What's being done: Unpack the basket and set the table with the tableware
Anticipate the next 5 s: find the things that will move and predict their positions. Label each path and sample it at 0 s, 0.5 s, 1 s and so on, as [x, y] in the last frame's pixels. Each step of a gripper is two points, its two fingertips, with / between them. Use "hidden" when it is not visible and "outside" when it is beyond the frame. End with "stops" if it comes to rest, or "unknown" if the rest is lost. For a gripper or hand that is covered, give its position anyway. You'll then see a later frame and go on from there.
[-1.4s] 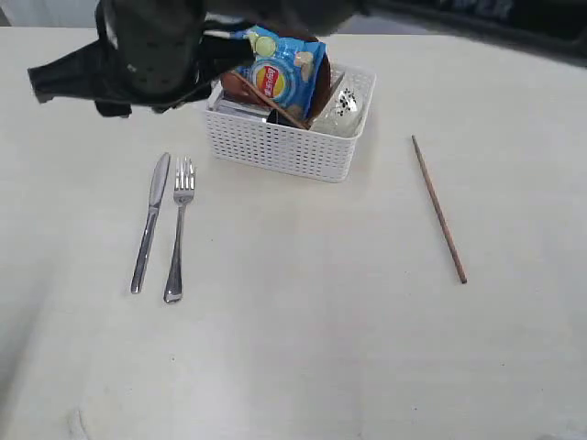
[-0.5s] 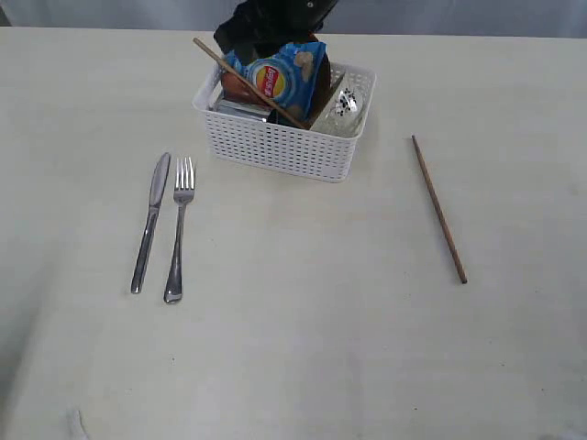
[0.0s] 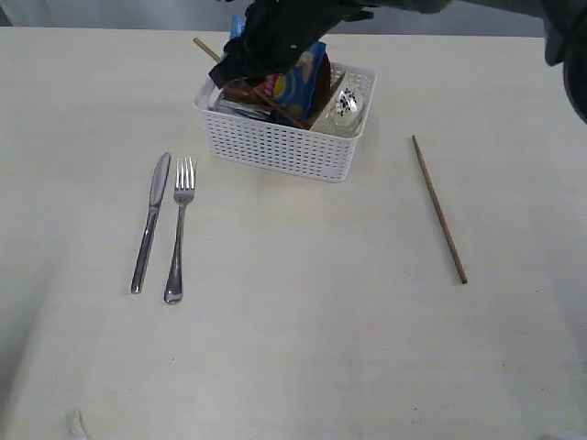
light brown wooden chopstick: [254, 86] [261, 78] [268, 70] [291, 36] [427, 73] [451, 160] [451, 184] [451, 193] [450, 201] stops
robot's right gripper: [228, 83]/[254, 67] [241, 93]/[246, 90] [236, 63]/[240, 61] outside outside [436, 141]/[440, 142] [436, 165]/[440, 166] [422, 162]/[452, 170] [383, 53]/[406, 59] [255, 59]/[279, 55] [236, 83]/[255, 76]

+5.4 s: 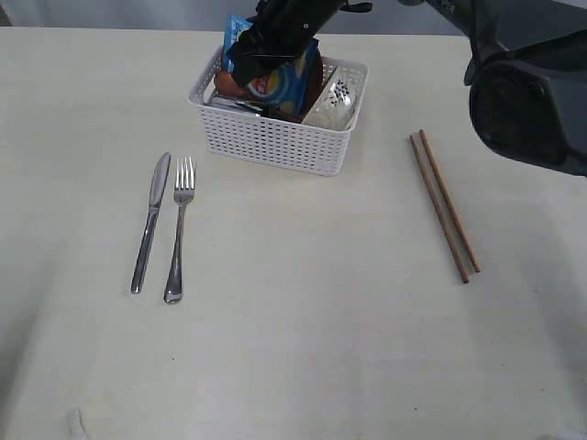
white perforated basket: [278, 113] [283, 107] [289, 109] [302, 111] [305, 112] [305, 112] [322, 123] [343, 137] [361, 149] [366, 163] [368, 171]
dark wooden spoon: [260, 103] [263, 93] [270, 92] [279, 93] [281, 93] [281, 93] hidden hidden hidden hidden [347, 156]
blue bag of chips: [267, 71] [275, 61] [277, 57] [287, 57] [289, 57] [289, 57] [308, 68] [332, 82] [355, 90] [360, 106] [360, 118]
round brown plate: [272, 67] [277, 60] [285, 59] [296, 60] [299, 60] [299, 60] [317, 71] [339, 84] [360, 92] [364, 105] [365, 115]
white patterned ceramic bowl: [325, 111] [327, 107] [323, 112] [330, 116] [332, 116] [332, 116] [348, 130] [368, 148] [388, 154] [394, 173] [395, 189]
shiny steel cup: [237, 115] [241, 108] [248, 108] [257, 109] [260, 109] [260, 109] hidden hidden hidden hidden [315, 159]
robot's right gripper: [232, 83]/[251, 75] [291, 70]/[308, 65] [334, 98]/[346, 94] [381, 73]/[394, 66] [309, 51]/[309, 51] [247, 107]/[257, 102] [249, 126]/[260, 116] [299, 151]/[300, 149] [310, 154]/[311, 153] [314, 170]/[316, 168] [309, 142]/[336, 120]

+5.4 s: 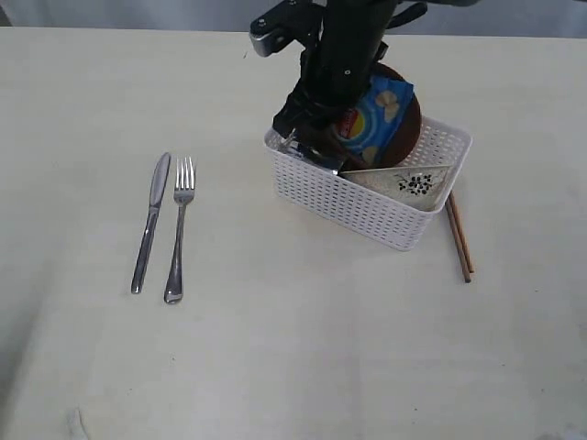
dark wooden spoon: [347, 155] [347, 157] [354, 104] [459, 32] [519, 170] [493, 203] [481, 214] stops
robot's right gripper: [304, 141]/[329, 119] [313, 132]/[315, 130] [311, 67]/[314, 66] outside [506, 122]/[509, 122] [481, 160]/[484, 161] [466, 144]/[497, 149] [411, 38]/[435, 43] [365, 102]/[385, 94] [367, 83]/[389, 72] [387, 81]/[412, 70]

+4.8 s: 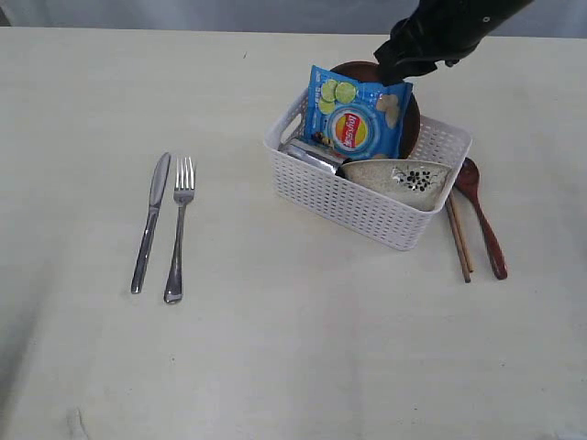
white perforated basket: [368, 171] [368, 171] [368, 171] [368, 171] [368, 171] [368, 171] [368, 171] [368, 171] [358, 159] stops
blue bag of chips: [355, 118] [353, 118] [354, 102] [482, 32] [520, 83] [515, 146] [519, 153] stops
round brown plate: [364, 115] [362, 116] [362, 116] [362, 116] [362, 116] [362, 116] [362, 116] [362, 116] [362, 98] [422, 18] [458, 81]
white patterned ceramic bowl: [395, 185] [395, 185] [395, 185] [395, 185] [395, 185] [395, 185] [395, 185] [395, 185] [394, 181] [390, 176] [389, 175]
shiny steel cup: [313, 161] [313, 161] [313, 161] [317, 158] [318, 157] [318, 157] [318, 157] [318, 157] [307, 153] [317, 146] [331, 135]
robot's right gripper: [380, 79]/[404, 67] [385, 101]/[409, 92] [401, 76]/[401, 76] outside outside [554, 123]/[577, 136] [445, 18]/[473, 25] [372, 80]/[405, 73] [388, 70]/[398, 68] outside [494, 76]/[503, 81]

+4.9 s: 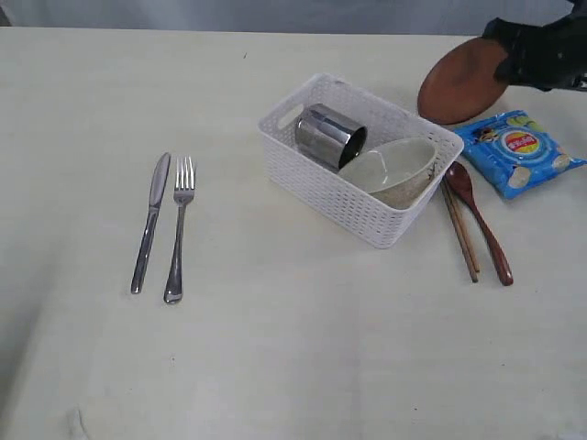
white perforated basket: [358, 159] [358, 159] [358, 159] [358, 159] [358, 159] [358, 159] [358, 159] [358, 159] [355, 152] [349, 141] [349, 139]
round brown plate: [464, 81] [433, 82] stops
white patterned ceramic bowl: [389, 175] [389, 175] [389, 175] [389, 175] [389, 175] [389, 175] [389, 175] [389, 175] [384, 167] [378, 153] [378, 151]
shiny steel cup: [330, 136] [334, 132] [334, 132] [334, 132] [334, 132] [334, 132] [334, 132] [333, 133] [328, 126] [327, 117] [329, 116]
robot's right gripper: [498, 73]/[507, 78] [472, 67]/[489, 77] [475, 16]/[492, 25] [369, 14]/[387, 27] [372, 117]/[381, 122] [335, 96]/[336, 96] [354, 119]/[354, 119] [343, 129]/[372, 141] [328, 128]/[354, 143] [338, 98]/[338, 98] [343, 72]/[343, 72]

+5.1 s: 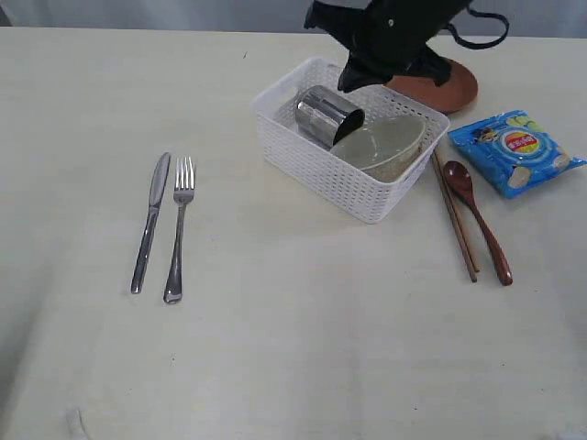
white patterned ceramic bowl: [378, 151] [379, 152] [379, 152] [378, 152] [370, 110] [348, 79] [259, 235] [270, 250] [274, 256] [276, 252] [276, 252]
robot's right gripper: [342, 87]/[342, 87] [396, 72]/[420, 73] [418, 96]/[443, 101] [403, 134]/[425, 138] [411, 91]/[415, 91] [394, 29]/[398, 29] [301, 209]/[305, 209] [310, 226]/[314, 225] [294, 228]/[321, 225] [330, 80]/[365, 83] [325, 122]/[354, 136]

